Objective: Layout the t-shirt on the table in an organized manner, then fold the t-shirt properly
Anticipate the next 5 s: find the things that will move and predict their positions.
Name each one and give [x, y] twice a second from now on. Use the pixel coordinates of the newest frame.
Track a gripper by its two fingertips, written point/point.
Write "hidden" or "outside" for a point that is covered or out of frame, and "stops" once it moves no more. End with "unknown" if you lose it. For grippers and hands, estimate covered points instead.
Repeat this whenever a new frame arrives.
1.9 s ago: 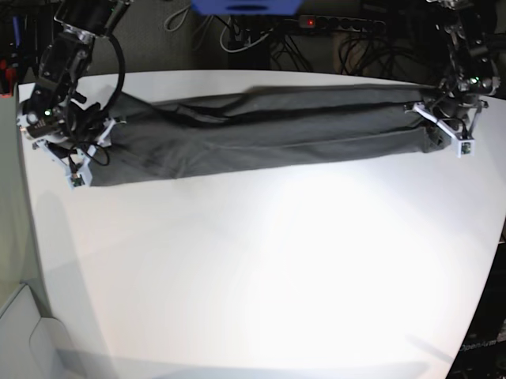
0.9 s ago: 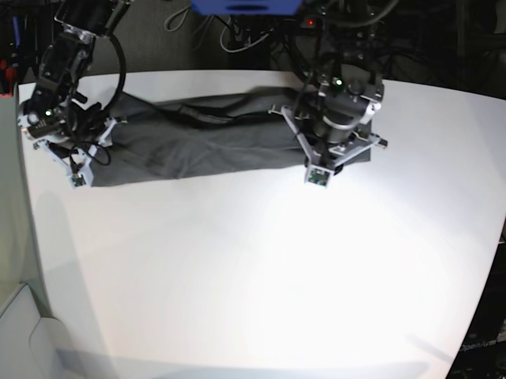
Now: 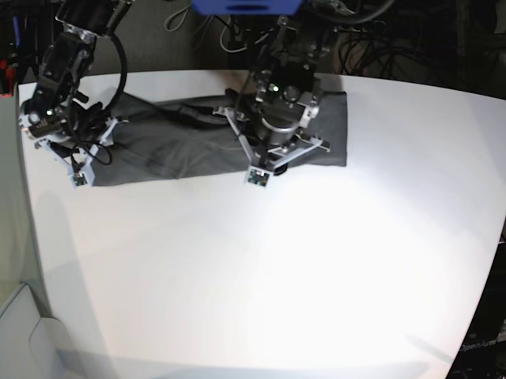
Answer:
robot's left gripper: [264, 150]/[260, 148] [246, 152]/[242, 151] [244, 153]/[240, 151] [243, 172]/[203, 151] [307, 192]/[303, 192] [240, 151]/[240, 151] [325, 169]/[325, 169] [359, 139]/[359, 139] [358, 137]/[358, 137] [345, 136]/[345, 136] [338, 143]/[338, 143]
robot's right gripper: [112, 145]/[91, 150] [113, 145]/[92, 150] [114, 145]/[93, 150] [114, 145]/[93, 150] [114, 151]/[93, 155] [122, 152]/[101, 158] [118, 157]/[97, 163] [123, 154]/[95, 158] [121, 159]/[95, 161] [115, 161]/[109, 161] [114, 159]/[109, 160]

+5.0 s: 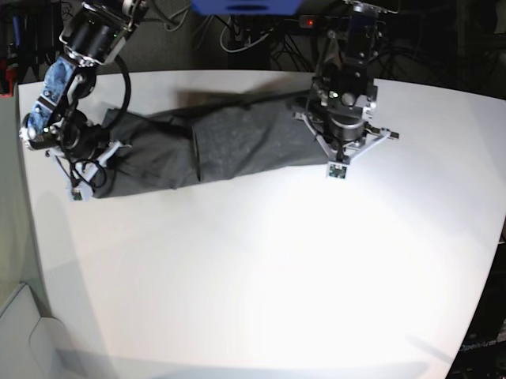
dark gray t-shirt: [220, 143] [227, 142] [241, 141] [255, 142] [265, 144] [279, 142] [296, 138] [303, 134] [304, 131] [311, 125] [310, 126]
robot's left gripper: [338, 143]/[338, 143] [337, 144]/[337, 144] [337, 144]/[337, 144] [378, 154]/[378, 154] [396, 117]/[396, 117] [361, 131]/[361, 131] [355, 133]/[355, 133] [354, 129]/[354, 129] [358, 126]/[358, 126] [402, 110]/[402, 110] [414, 87]/[414, 87]
robot's right gripper: [114, 159]/[109, 160] [129, 159]/[124, 160] [187, 163]/[183, 166] [212, 167]/[207, 170] [227, 188]/[223, 191] [261, 165]/[258, 169] [296, 146]/[293, 151] [317, 138]/[314, 142] [329, 132]/[320, 146] [329, 136]/[318, 152] [314, 147]/[302, 161]

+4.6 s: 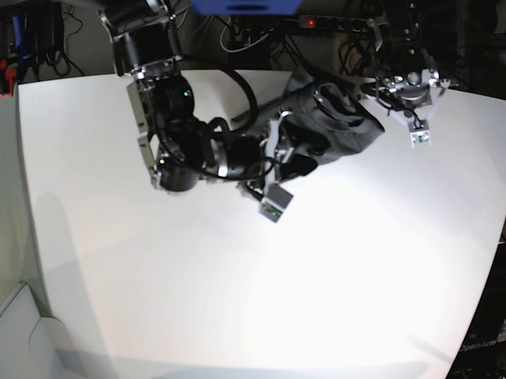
dark gray t-shirt: [312, 123] [310, 126] [299, 134] [291, 141] [290, 141] [289, 141] [289, 141] [288, 141] [283, 144] [281, 146] [276, 152]
robot's left gripper: [406, 103]/[406, 103] [414, 86]/[414, 86] [403, 91]/[403, 91] [391, 101]/[390, 101] [422, 107]/[393, 98] [446, 104]/[410, 109] [388, 124]/[354, 122] [360, 127]/[332, 127] [340, 127]/[315, 129] [325, 139]/[302, 145] [314, 149]/[310, 152]
robot's right gripper: [325, 145]/[314, 162] [313, 151]/[302, 163] [270, 174]/[262, 178] [261, 185]/[253, 192] [248, 181]/[240, 188] [251, 175]/[243, 182] [247, 168]/[239, 174] [246, 168]/[239, 174] [246, 168]/[239, 175] [245, 168]/[237, 174] [238, 169]/[230, 175]

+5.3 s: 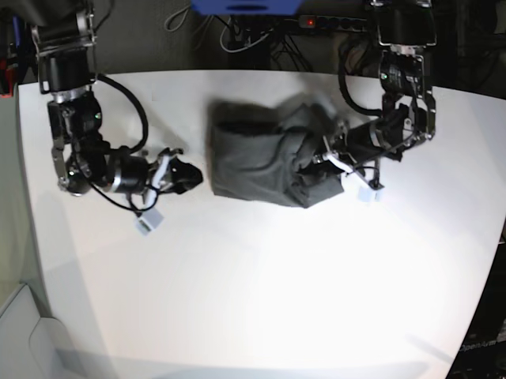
dark gray t-shirt: [273, 156] [248, 161] [224, 166] [202, 162] [203, 164] [204, 165] stops
robot's left gripper: [313, 167]/[307, 169] [290, 214]/[283, 210] [237, 200]/[235, 191] [200, 188]/[201, 179] [200, 223]/[205, 178] [211, 259]/[211, 210] [271, 313]/[259, 265] [426, 264]/[390, 230] [483, 159]/[469, 151] [484, 149]/[475, 145] [483, 149]/[475, 145]
robot's right gripper: [203, 180]/[195, 185] [82, 196]/[73, 197] [0, 148]/outside outside [3, 136]/outside [10, 134]/[2, 133] [20, 136]/[11, 134] [121, 193]/[112, 197] [199, 184]/[198, 185] [220, 197]/[220, 197] [227, 238]/[226, 238]

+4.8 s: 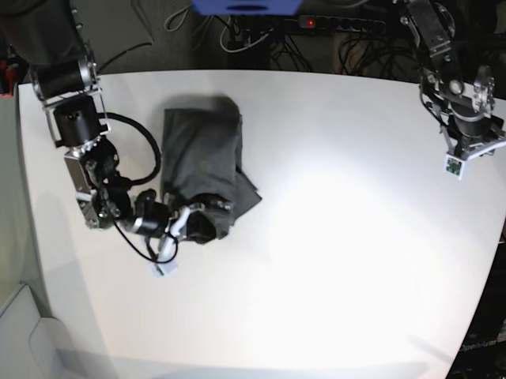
robot's left gripper: [483, 150]/[474, 146] [477, 154]/[469, 150] [464, 159]/[455, 156] [463, 157]/[455, 154] [465, 154]/[456, 150] [465, 156]/[456, 152] [464, 155]/[455, 151] [440, 123]/[431, 120] [434, 67]/[425, 66] [436, 132]/[427, 130] [349, 197]/[313, 186]
robot's right gripper: [215, 235]/[214, 235] [235, 251]/[234, 251] [222, 202]/[221, 202] [230, 215]/[229, 216] [250, 209]/[249, 209] [245, 179]/[244, 180] [229, 157]/[228, 158] [231, 138]/[230, 139] [189, 75]/[188, 76] [181, 136]/[180, 137] [166, 174]/[165, 175]

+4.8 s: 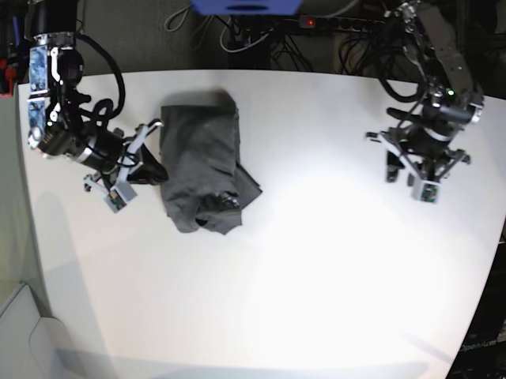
dark gray t-shirt: [204, 166] [209, 166] [212, 166] [213, 168] [212, 171] [217, 177] [221, 177] [226, 175] [236, 171] stops
robot's left gripper: [408, 180]/[391, 176] [300, 200]/[267, 188] [291, 211]/[291, 211] [267, 220]/[267, 220] [232, 214]/[232, 214] [244, 236]/[244, 236] [316, 241]/[316, 241] [380, 204]/[380, 204] [382, 194]/[382, 194] [399, 189]/[398, 189] [416, 107]/[416, 107]
robot's right gripper: [168, 180]/[167, 181] [173, 161]/[172, 162] [180, 165]/[179, 165] [180, 166]/[179, 167] [183, 169]/[183, 169] [192, 167]/[191, 168] [187, 167]/[186, 168] [208, 191]/[207, 192] [250, 163]/[249, 164] [253, 176]/[252, 177] [241, 99]/[241, 100]

